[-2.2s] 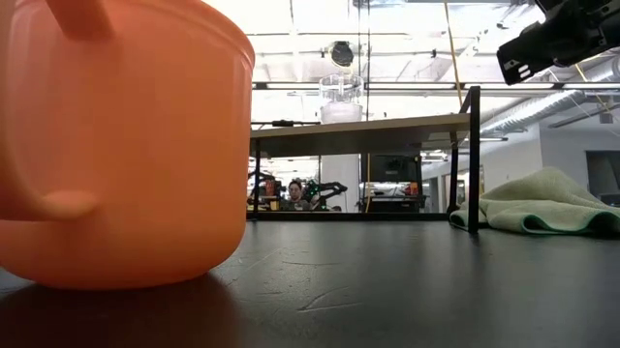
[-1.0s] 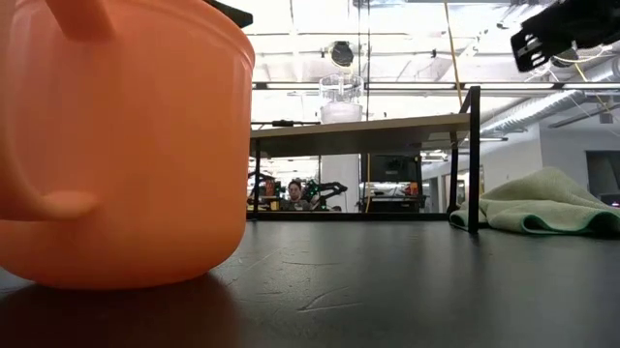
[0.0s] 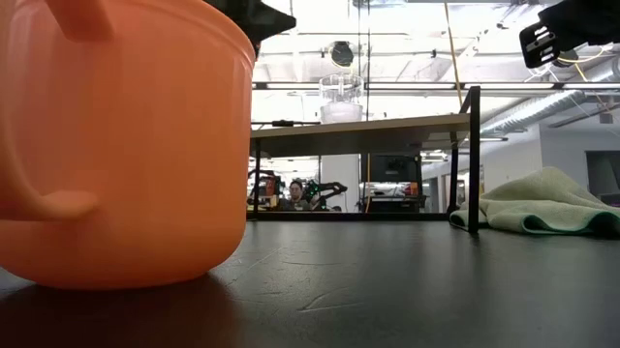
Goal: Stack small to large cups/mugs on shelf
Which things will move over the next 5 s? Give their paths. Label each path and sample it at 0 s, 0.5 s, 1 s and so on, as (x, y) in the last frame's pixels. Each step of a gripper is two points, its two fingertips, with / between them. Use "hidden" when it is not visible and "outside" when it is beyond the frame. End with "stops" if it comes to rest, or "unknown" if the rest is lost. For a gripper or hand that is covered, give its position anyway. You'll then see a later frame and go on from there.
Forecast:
left gripper: (295, 21)/(256, 60) (323, 21)/(278, 55) (337, 31)/(290, 57) (337, 50)/(292, 59) (334, 61)/(296, 58) (332, 67)/(299, 57) (329, 67)/(310, 49) (326, 67)/(324, 40) (325, 68)/(326, 42) (327, 70)/(327, 47) (330, 72)/(327, 52)

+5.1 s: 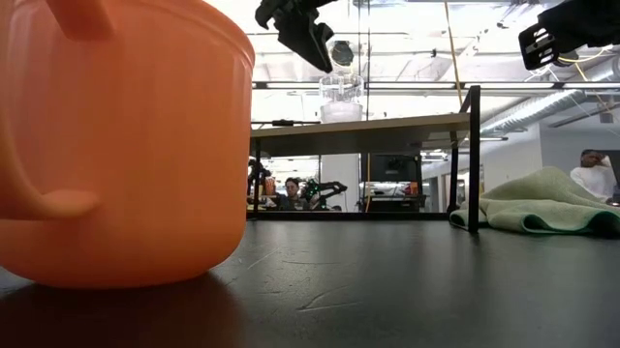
clear glass cup: (341, 101) (341, 101) (340, 102) (338, 102) (333, 105) (327, 104) (308, 94) (288, 85) (279, 88) (270, 91) (270, 101)
left gripper: (330, 72)/(327, 53) (328, 82)/(328, 69) (327, 90)/(332, 84) (327, 91)/(332, 86) (325, 91)/(330, 87) (319, 90)/(324, 86) (299, 81)/(304, 77) (278, 72)/(284, 68) (269, 73)/(274, 70) (260, 75)/(264, 72) (261, 87)/(265, 83)

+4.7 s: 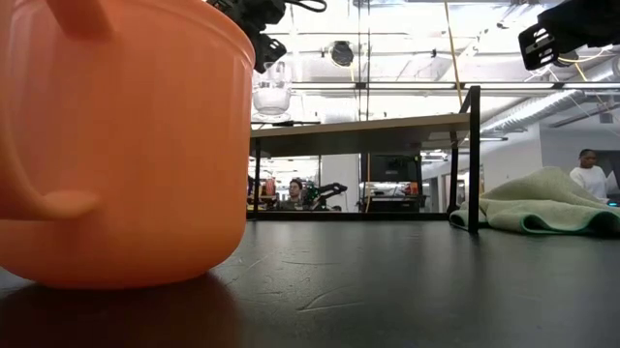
clear glass cup: (271, 89) (268, 109) stops
left gripper: (261, 73)/(265, 70) (261, 96)/(265, 92) (261, 96)/(265, 92) (261, 96)/(265, 92) (261, 96)/(265, 92) (262, 97)/(265, 92) (263, 97)/(265, 91) (261, 95)/(260, 85) (243, 64)/(239, 54) (213, 41)/(206, 34) outside

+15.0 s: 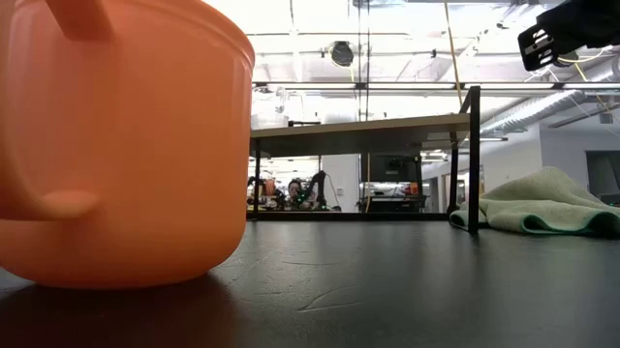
left gripper: outside outside outside (218, 54)/(184, 34) (218, 55)/(184, 36) (219, 58)/(185, 38) (219, 61)/(185, 41) (217, 72)/(184, 52) (215, 80)/(185, 59) stops

